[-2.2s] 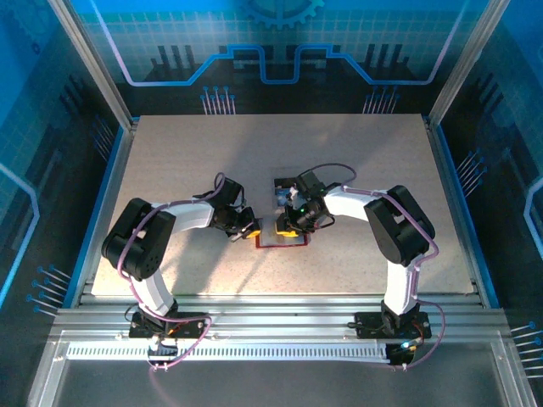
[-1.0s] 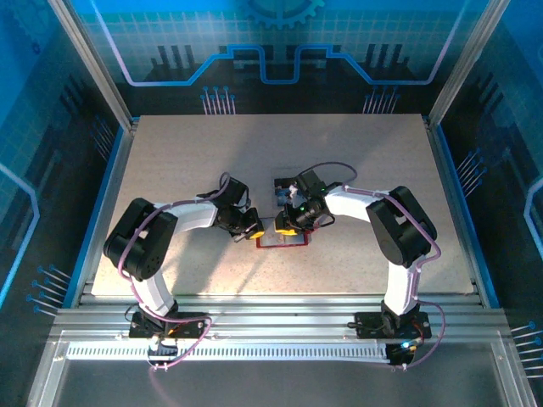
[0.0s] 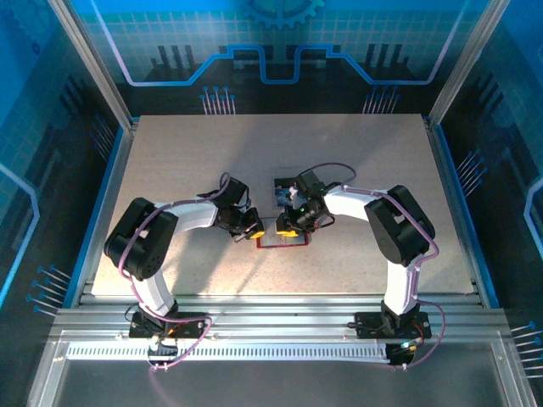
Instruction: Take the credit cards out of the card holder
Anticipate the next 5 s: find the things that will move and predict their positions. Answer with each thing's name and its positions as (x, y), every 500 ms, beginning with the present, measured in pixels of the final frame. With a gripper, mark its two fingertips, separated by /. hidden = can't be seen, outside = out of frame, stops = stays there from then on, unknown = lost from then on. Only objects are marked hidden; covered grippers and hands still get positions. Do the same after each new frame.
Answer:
pale pink credit card: (275, 232) (276, 231) (276, 231) (277, 231) (277, 231) (277, 231) (279, 231) (286, 232) (295, 234) (301, 226) (304, 208)
robot's left gripper: (262, 234)/(263, 233) (263, 232)/(263, 231) (269, 228)/(269, 227) (267, 234)/(268, 234) (268, 234)/(268, 234) (268, 234)/(269, 234) (268, 234)/(269, 234) (273, 233)/(274, 233) (275, 233)/(276, 233) (275, 235)/(276, 235) (271, 233)/(273, 232)
robot's right gripper: (278, 232)/(283, 234) (281, 228)/(287, 230) (285, 228)/(289, 230) (284, 229)/(288, 231) (284, 229)/(287, 231) (283, 229)/(286, 231) (288, 229)/(288, 229) (295, 231)/(295, 232) (304, 233)/(304, 233) (307, 226)/(307, 226) (308, 203)/(309, 203)

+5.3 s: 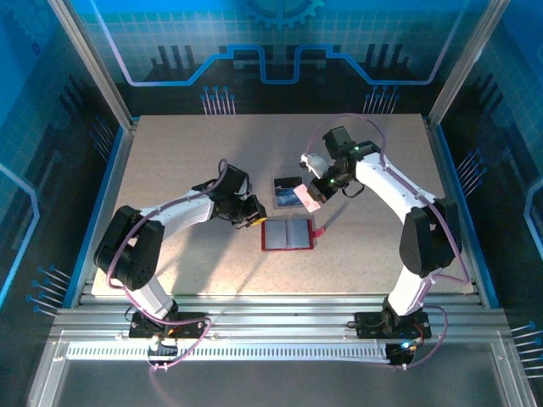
pale pink credit card: (307, 198) (297, 174) (293, 166) (293, 171) (293, 177) stops
robot's left gripper: (262, 220)/(265, 218) (252, 220)/(255, 218) (247, 222)/(250, 220) (246, 224)/(249, 222) (246, 224)/(249, 222) (246, 224)/(249, 222) (248, 223)/(251, 221) (257, 229)/(260, 227) (261, 233)/(264, 231) stops
robot's right gripper: (311, 196)/(311, 196) (301, 169)/(301, 169) (293, 162)/(293, 161) (290, 170)/(290, 170) (294, 177)/(294, 177) (294, 176)/(294, 171) (296, 174)/(298, 168) (301, 183)/(303, 179) (295, 201)/(297, 201) (289, 217)/(289, 217) (282, 226)/(284, 227)

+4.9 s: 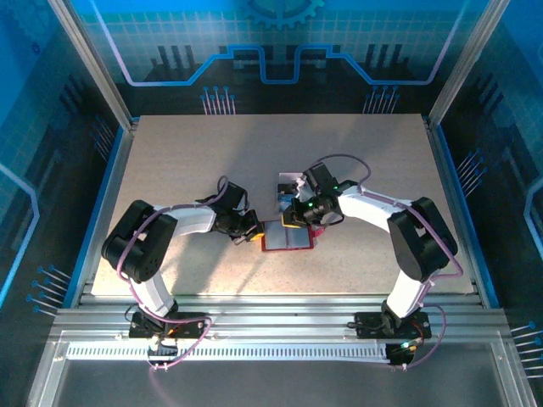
robot's left gripper: (262, 235)/(262, 234) (262, 235)/(262, 234) (262, 235)/(262, 234) (262, 235)/(262, 234) (261, 235)/(262, 235) (265, 227)/(268, 225) (271, 231)/(277, 226) (273, 232)/(280, 228) (277, 232)/(282, 227) (280, 226)/(287, 222) (297, 224)/(304, 219)
robot's right gripper: (283, 224)/(285, 224) (276, 234)/(280, 236) (275, 236)/(281, 238) (277, 236)/(283, 237) (278, 236)/(285, 238) (280, 236)/(286, 238) (282, 234)/(287, 237) (283, 234)/(288, 237) (284, 233)/(288, 236) (294, 223)/(298, 227) (308, 211)/(313, 214)

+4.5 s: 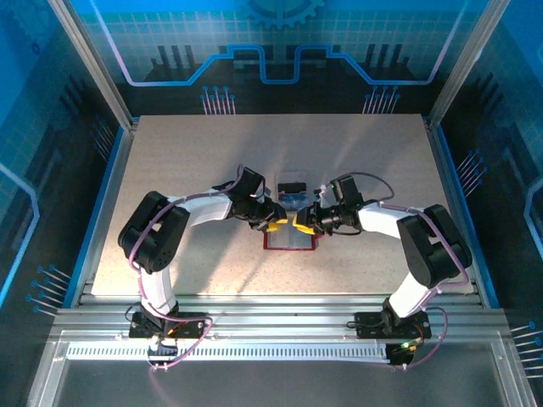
robot's left gripper: (280, 227)/(286, 222) (297, 224)/(304, 219) (301, 231)/(308, 226) (296, 226)/(302, 222) (278, 226)/(283, 222) (274, 227)/(277, 225) (271, 230)/(273, 229) stops
robot's right gripper: (294, 224)/(298, 227) (308, 211)/(313, 214) (311, 209)/(317, 212) (306, 211)/(311, 214) (291, 223)/(296, 226) (281, 228)/(287, 230) (279, 231)/(285, 233) (282, 233)/(288, 235) (283, 233)/(289, 235) (284, 229)/(290, 232) (286, 229)/(291, 232)

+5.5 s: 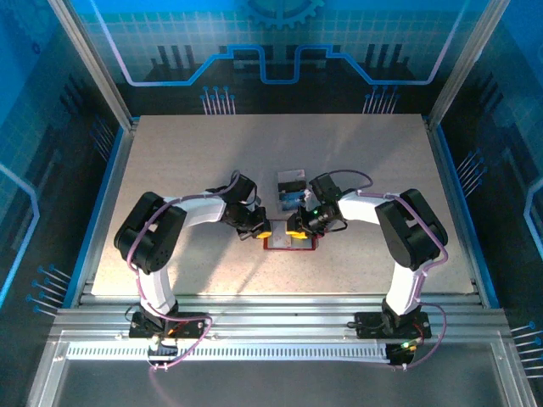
pink patterned credit card: (282, 235) (283, 235) (284, 234) (292, 232) (297, 222) (302, 203) (301, 183) (298, 173) (296, 174) (293, 176) (292, 176)
robot's left gripper: (269, 234)/(270, 234) (270, 235)/(270, 235) (270, 235)/(270, 235) (269, 235)/(269, 235) (264, 234)/(265, 234) (258, 235)/(259, 235) (254, 240)/(256, 239) (249, 241)/(253, 239) (247, 240)/(250, 238) (241, 238)/(244, 236) (239, 238)/(242, 236)
robot's right gripper: (287, 232)/(292, 235) (287, 232)/(291, 234) (288, 233)/(290, 234) (300, 230)/(300, 230) (304, 224)/(305, 224) (308, 203)/(309, 203) (306, 179)/(307, 179) (303, 168)/(303, 168) (296, 171)/(296, 170) (293, 174)/(293, 174) (296, 180)/(296, 175)

